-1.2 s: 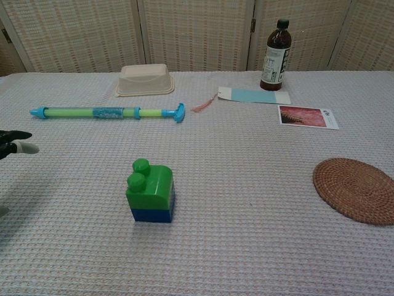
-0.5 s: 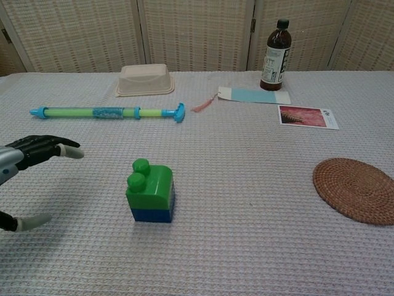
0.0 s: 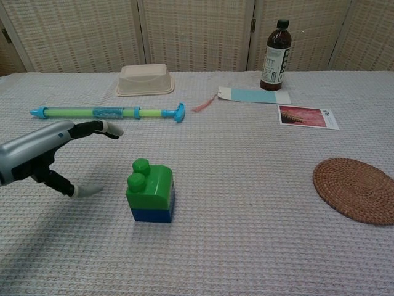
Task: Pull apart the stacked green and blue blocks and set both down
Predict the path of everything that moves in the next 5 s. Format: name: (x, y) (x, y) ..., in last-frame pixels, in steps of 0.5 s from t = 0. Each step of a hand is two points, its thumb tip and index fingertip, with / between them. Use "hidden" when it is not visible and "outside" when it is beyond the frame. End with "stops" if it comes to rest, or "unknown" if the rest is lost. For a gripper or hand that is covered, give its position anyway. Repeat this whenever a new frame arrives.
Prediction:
green toy block: (150, 185) (150, 185) (150, 185) (149, 182) (146, 169) (145, 147) (149, 129) (153, 130) (156, 125) (157, 125) (162, 111)
blue toy block: (153, 201) (153, 201) (153, 201) (153, 197) (153, 186) (156, 166) (162, 150) (166, 151) (170, 147) (172, 147) (175, 146)
left robot hand: (102, 187)/(123, 133) (119, 198)/(137, 146) (139, 205)/(154, 160) (150, 202)/(161, 163) (149, 189)/(157, 150) (150, 167)/(155, 125) (154, 150)/(157, 107) (157, 149)/(161, 107) (161, 143)/(164, 102) (162, 142)/(165, 102) (169, 128)/(170, 87)
right robot hand: outside outside outside outside outside (354, 173)/(328, 120) (264, 172)/(234, 124) (210, 158)/(189, 113) (185, 164)/(175, 119) (177, 159)/(173, 119) (180, 161)/(178, 121)

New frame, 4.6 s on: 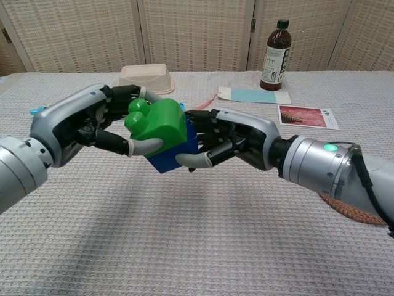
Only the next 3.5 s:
green toy block: (157, 125) (163, 108) (161, 95) (129, 123) (119, 159) (133, 177) (138, 183) (138, 184)
blue toy block: (172, 147) (176, 146) (185, 143) (239, 142) (289, 152) (276, 163) (247, 169) (242, 170)
left robot hand: (163, 142)/(165, 102) (170, 125)/(171, 84) (168, 112)/(169, 69) (134, 142)/(138, 100) (123, 178)/(129, 139) (129, 194)/(136, 138) (112, 200)/(134, 128) (26, 201)/(57, 125)
right robot hand: (176, 158)/(173, 118) (181, 161)/(179, 121) (191, 162)/(188, 122) (248, 160)/(236, 120) (299, 168)/(280, 131) (309, 171)/(277, 130) (355, 150)/(307, 99) outside

